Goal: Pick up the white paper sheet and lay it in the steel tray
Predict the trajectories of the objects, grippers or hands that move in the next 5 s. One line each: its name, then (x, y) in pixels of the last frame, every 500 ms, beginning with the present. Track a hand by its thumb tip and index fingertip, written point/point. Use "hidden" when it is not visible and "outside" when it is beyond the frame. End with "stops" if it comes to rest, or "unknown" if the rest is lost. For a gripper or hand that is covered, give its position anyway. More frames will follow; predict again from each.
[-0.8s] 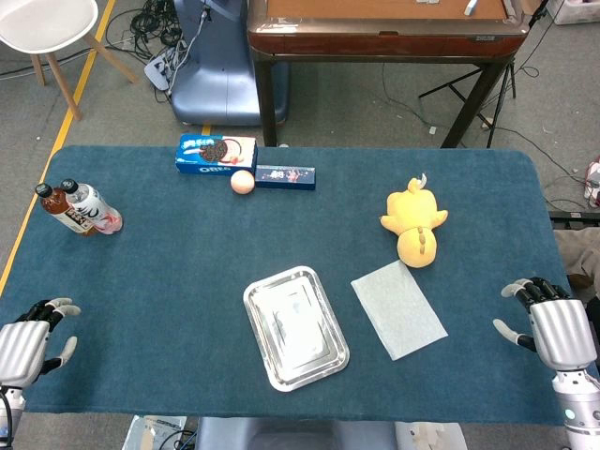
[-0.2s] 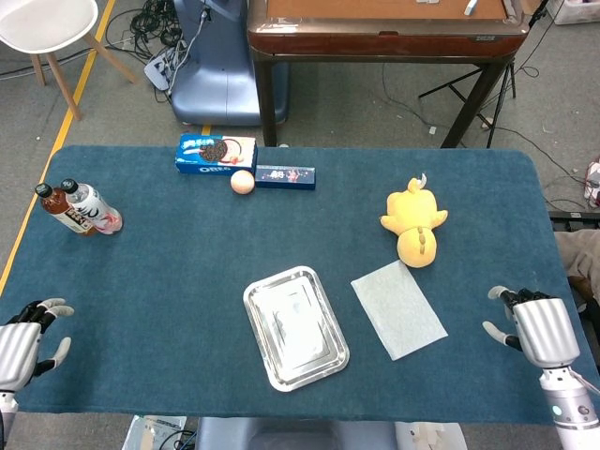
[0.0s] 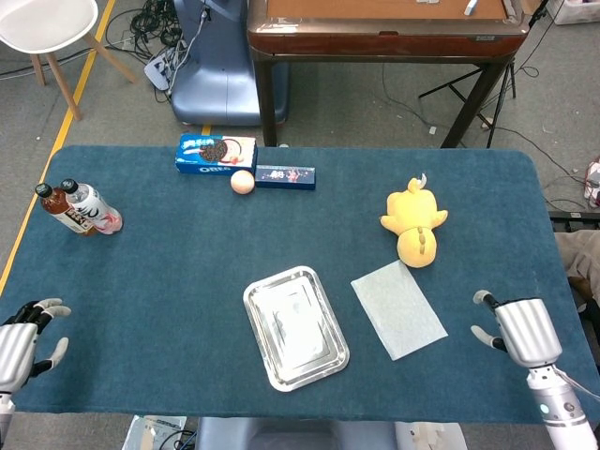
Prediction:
white paper sheet: (398, 309) (398, 309) (398, 309) (398, 309) (398, 308) (397, 306) (395, 302) (394, 299) (389, 294) (371, 289) (347, 286)
left robot hand: (66, 339)/(70, 311) (57, 340)/(62, 313) (54, 340)/(57, 313) (50, 339)/(53, 313) (46, 337)/(48, 313) (42, 337)/(45, 312) (42, 337)/(45, 312) (40, 337)/(43, 312) (38, 337)/(41, 312) (36, 337)/(39, 312) (33, 337)/(36, 313)
right robot hand: (472, 328)/(475, 300) (441, 341)/(438, 312) (429, 353)/(422, 326) (416, 359)/(407, 332) (406, 356)/(397, 330) (398, 351)/(390, 327) (397, 340)/(392, 325) (399, 330)/(395, 317) (389, 313)/(384, 299) (362, 297)/(356, 284) (334, 287)/(327, 273)

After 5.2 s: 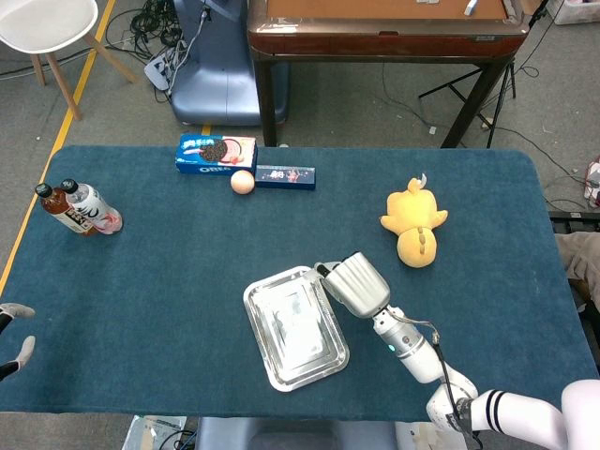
white paper sheet: (338, 286) (321, 289) (299, 298) (296, 313) (295, 320) (295, 324) stops
right robot hand: (324, 283)/(317, 269) (309, 284)/(301, 269) (284, 307)/(276, 294) (283, 330)/(275, 318) (289, 340)/(281, 326) (294, 348)/(282, 331) (305, 362)/(280, 333) (309, 369)/(278, 334) (322, 357)/(297, 325) (378, 325)/(370, 303) (445, 313)/(446, 287)

